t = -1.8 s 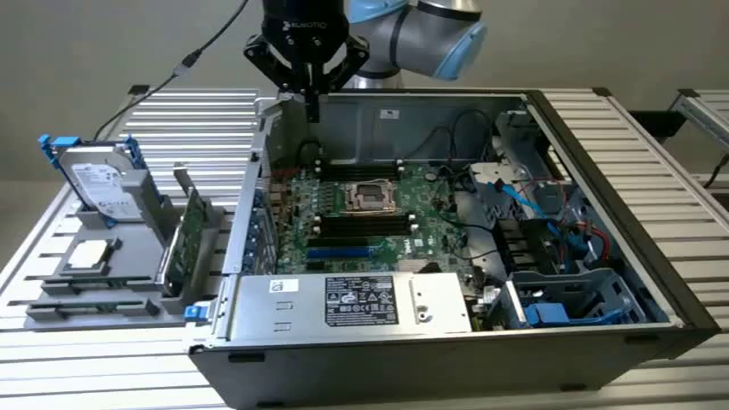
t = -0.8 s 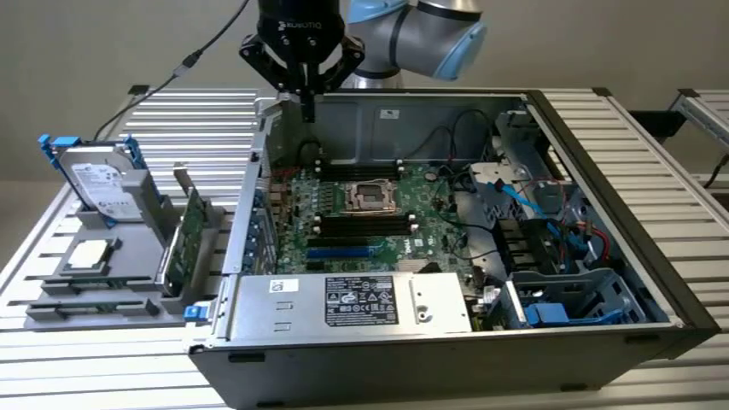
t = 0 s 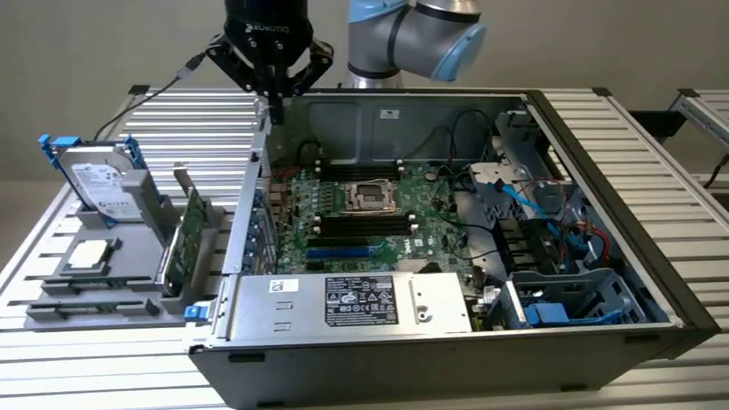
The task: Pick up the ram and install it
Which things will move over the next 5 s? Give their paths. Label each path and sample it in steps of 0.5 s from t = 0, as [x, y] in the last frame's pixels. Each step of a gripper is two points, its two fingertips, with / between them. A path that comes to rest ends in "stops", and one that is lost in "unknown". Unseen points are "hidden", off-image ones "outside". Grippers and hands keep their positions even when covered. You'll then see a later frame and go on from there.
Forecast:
gripper: [279, 120]/[279, 120] [260, 122]/[259, 122] [240, 124]/[240, 124] [221, 125]/[220, 125] [201, 126]/[200, 126] [180, 127]/[180, 127] [162, 131]/[162, 131] [145, 138]/[145, 138] [129, 145]/[129, 145] [113, 153]/[112, 153] [99, 161]/[98, 161]

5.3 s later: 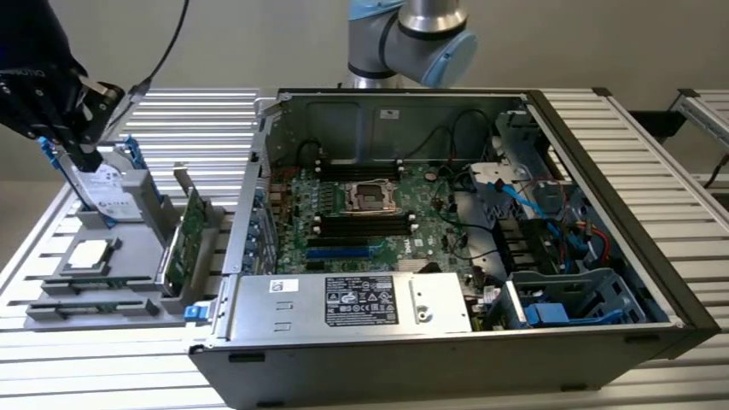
gripper: [92, 166]/[92, 166] [82, 173]/[81, 173] [73, 180]/[72, 180] [65, 186]/[64, 186] [56, 189]/[56, 189] stops

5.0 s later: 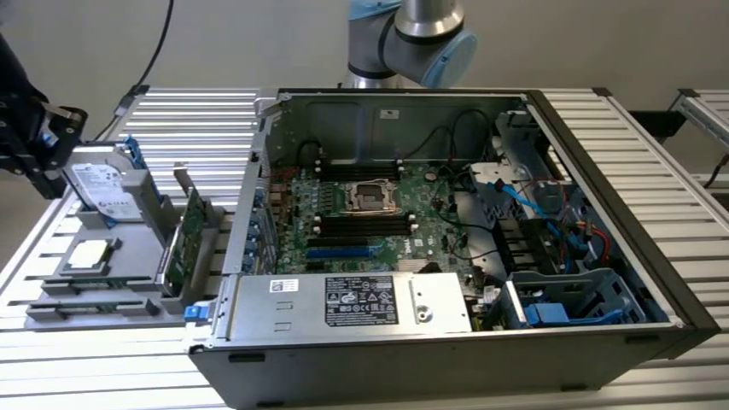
gripper: [57, 193]/[56, 193] [56, 194]/[56, 194] [56, 195]/[56, 196] [57, 197]/[56, 197] [57, 199]/[57, 200] [57, 201]/[57, 202] [58, 203]/[57, 204] [58, 205]/[57, 205] stops

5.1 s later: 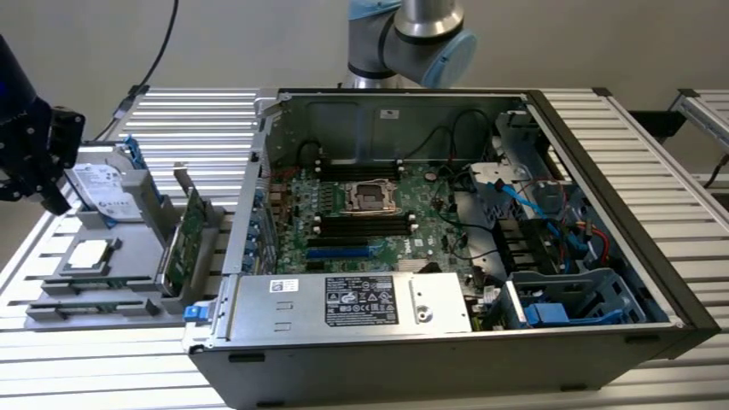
gripper: [59, 210]/[58, 210] [59, 211]/[58, 212] [59, 213]/[59, 213] [60, 214]/[59, 215] [60, 215]/[60, 216] [60, 216]/[60, 217] [60, 216]/[60, 217] [60, 216]/[60, 217] [61, 214]/[58, 219] [62, 212]/[52, 226] [62, 220]/[52, 234]

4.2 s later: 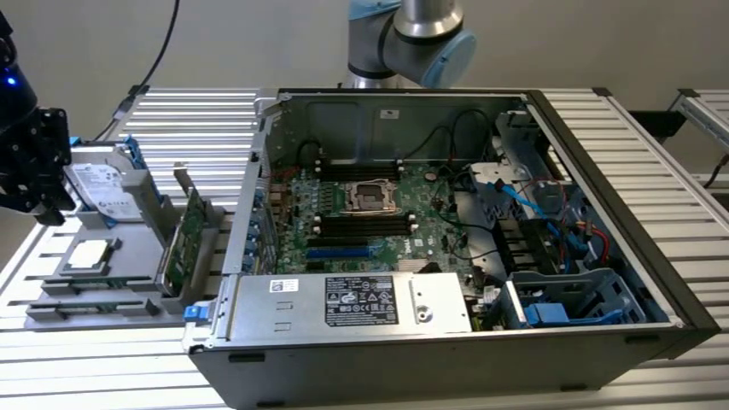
gripper: [62, 212]/[56, 221] [61, 215]/[51, 229] [63, 224]/[53, 238] [64, 233]/[54, 247] [65, 243]/[56, 258] [66, 253]/[57, 268] [69, 260]/[61, 275] [73, 265]/[66, 280] [78, 270]/[70, 285] [82, 274]/[75, 289] [86, 279]/[80, 293]

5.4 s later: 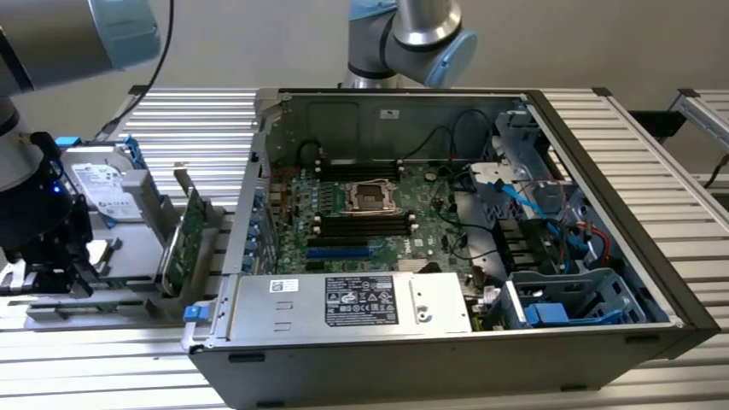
gripper: [89, 282]/[83, 297] [92, 286]/[86, 301] [95, 291]/[90, 305] [99, 294]/[94, 309] [102, 298]/[97, 312] stops

